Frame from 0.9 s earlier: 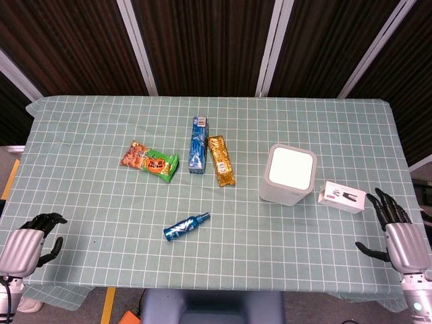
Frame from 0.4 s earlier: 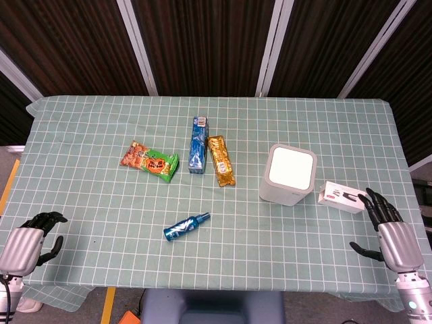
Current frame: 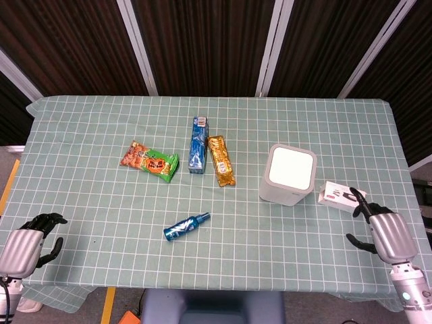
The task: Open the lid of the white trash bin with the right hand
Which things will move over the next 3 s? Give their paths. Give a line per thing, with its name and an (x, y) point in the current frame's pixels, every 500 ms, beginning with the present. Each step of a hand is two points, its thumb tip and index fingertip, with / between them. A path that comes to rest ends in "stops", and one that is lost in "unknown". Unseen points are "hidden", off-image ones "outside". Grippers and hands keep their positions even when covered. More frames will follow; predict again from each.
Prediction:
white trash bin lid: (291, 168) (291, 168) (291, 168) (290, 167) (290, 167) (294, 159) (297, 147)
right hand: (347, 235)/(351, 188) (329, 221)/(319, 185) (311, 213)/(300, 178) (302, 211)/(291, 177) (302, 213)/(290, 177) (307, 205)/(299, 166) (340, 205)/(351, 160)

